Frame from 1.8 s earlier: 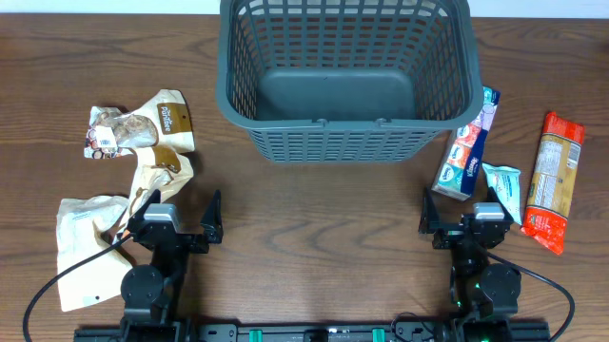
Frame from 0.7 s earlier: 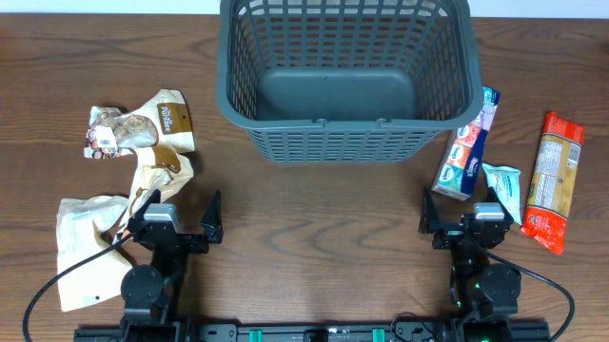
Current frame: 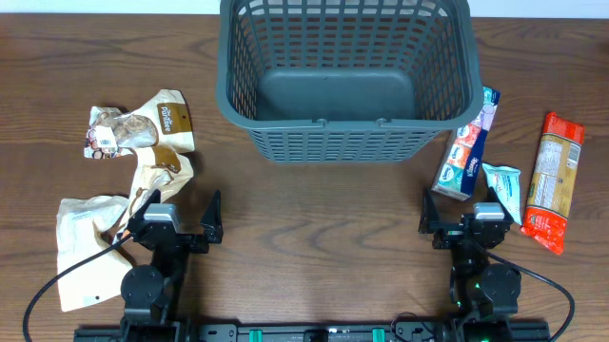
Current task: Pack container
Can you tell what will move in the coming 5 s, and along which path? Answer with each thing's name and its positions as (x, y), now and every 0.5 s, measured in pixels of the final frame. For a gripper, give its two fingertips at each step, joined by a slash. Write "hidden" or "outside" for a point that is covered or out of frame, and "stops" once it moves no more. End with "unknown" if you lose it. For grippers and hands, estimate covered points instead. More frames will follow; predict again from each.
beige and brown snack pouch: (154, 190) (154, 190) (154, 190) (154, 190) (154, 190) (154, 190) (154, 190) (154, 191) (158, 189) (164, 184) (153, 117)
left gripper: (155, 191)/(217, 191) (156, 190)/(217, 190) (147, 167)/(188, 184) (138, 145)/(158, 177) (141, 140)/(151, 176) (150, 143)/(159, 178) (149, 136)/(168, 182) (153, 139)/(174, 189) (159, 151)/(171, 187) (165, 157)/(169, 178) (157, 107)/(160, 128)
right gripper: (427, 190)/(492, 189) (427, 189)/(493, 188) (431, 178)/(494, 176) (435, 168)/(496, 164) (433, 167)/(493, 163) (428, 172)/(489, 167) stops

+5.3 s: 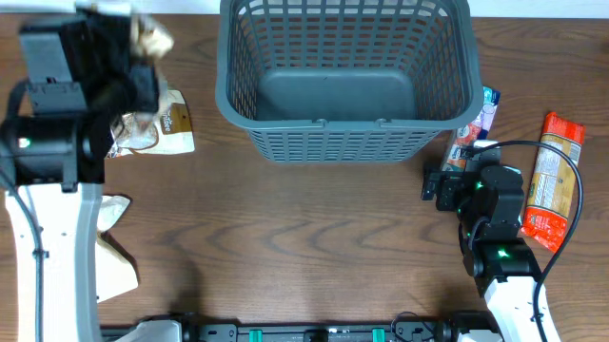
beige and brown snack pouch: (145, 68) (312, 11) (337, 52) (323, 104) (328, 107) stops
left gripper: (150, 70)/(153, 91) (293, 13)/(301, 30) (330, 48)/(323, 69) (333, 82)/(318, 105) (313, 48)/(288, 85) (182, 29)/(182, 67) (120, 46)/(126, 81) (140, 70)/(131, 106) (139, 80)/(136, 120) (139, 89)/(140, 133) (142, 105)/(142, 140)

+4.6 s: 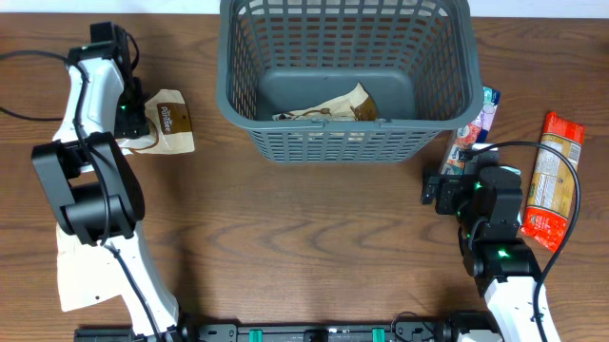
beige and brown snack pouch with barcode label: (142, 127) (142, 133) (140, 131) (143, 82) (192, 37) (285, 42) (314, 71) (312, 90) stops
left gripper: (139, 91)/(141, 136) (143, 110)/(142, 141) (146, 112)/(141, 136) (150, 66)/(143, 89) (196, 29)/(189, 51) (289, 41)/(277, 64) (318, 69)/(305, 92) (324, 61)/(296, 99) (251, 42)/(236, 84) (181, 128)/(182, 169) (118, 222)/(134, 262)

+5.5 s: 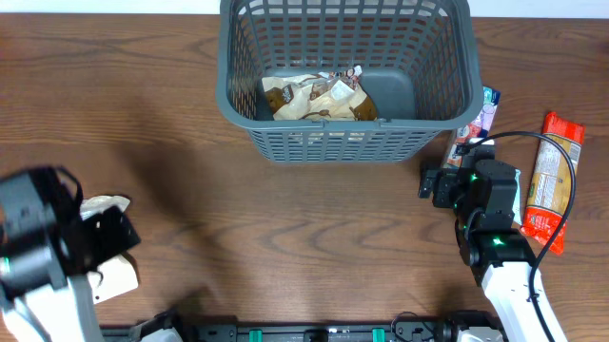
plain cream pouch: (92, 253) (92, 253) (92, 253) (92, 253) (94, 252) (97, 250) (96, 241) (103, 177) (164, 79) (280, 32) (334, 41)
left gripper: (120, 208)/(136, 242) (102, 182)/(117, 214) (76, 185)/(93, 217) (85, 191)/(101, 222) (97, 207)/(109, 237) (103, 217)/(112, 243) (95, 214)/(101, 237) (103, 162)/(108, 186) (165, 78)/(166, 104) (269, 30)/(262, 56) (326, 41)/(313, 66)
right gripper: (423, 168)/(485, 164) (424, 165)/(485, 162) (424, 161)/(485, 158) (425, 160)/(486, 157) (425, 158)/(486, 155) (425, 158)/(486, 155) (425, 157)/(486, 154) (426, 156)/(487, 153) (427, 152)/(487, 151) (428, 147)/(488, 147) (428, 144)/(488, 144)

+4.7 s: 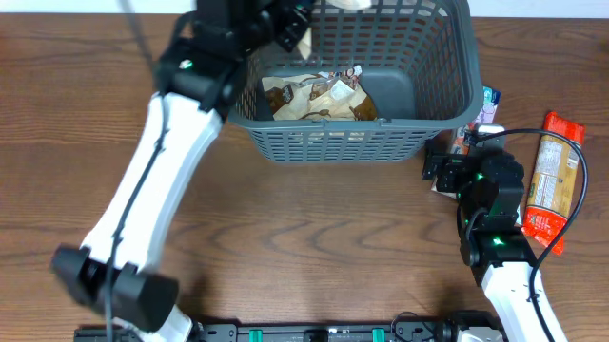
plain cream pouch: (326, 13) (340, 59) (305, 79) (309, 93) stops
left gripper: (310, 11)/(301, 36) (337, 61)/(322, 85) (311, 65)/(295, 97) (306, 48)/(289, 103) (207, 59)/(199, 100) (183, 66)/(181, 107) (160, 74)/(164, 114) (142, 80)/(150, 120) stops
right gripper: (428, 145)/(488, 145) (428, 143)/(488, 143) (431, 142)/(490, 142) (454, 139)/(498, 146) (504, 138)/(492, 174) (500, 128)/(486, 160) (495, 117)/(480, 147) (491, 107)/(474, 135) (490, 103)/(469, 130) (485, 111)/(456, 135) (482, 117)/(455, 138)

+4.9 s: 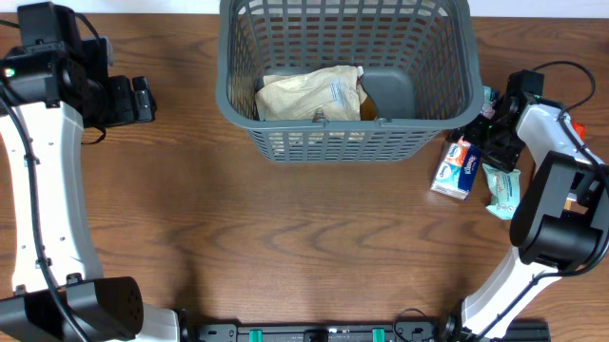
Kleenex tissue multipack: (466, 143) (474, 145) (481, 138) (537, 72) (418, 42) (370, 76) (362, 101) (362, 90) (364, 83) stops
left gripper: (144, 79)/(152, 119) (144, 79)/(152, 119) (144, 79)/(152, 119) (144, 79)/(152, 119) (144, 79)/(152, 119) (144, 79)/(152, 119) (144, 79)/(152, 119) (144, 79)/(152, 119) (144, 79)/(152, 119) (144, 77)/(152, 117) (140, 63)/(148, 104)
right gripper: (481, 116)/(453, 137) (483, 122)/(463, 143) (488, 114)/(471, 139) (530, 51)/(527, 85) (434, 41)/(427, 71) (384, 69)/(375, 99) (377, 87)/(369, 114) (424, 21)/(407, 68) (567, 42)/(553, 89) (571, 91)/(552, 131) (510, 188)/(489, 220)

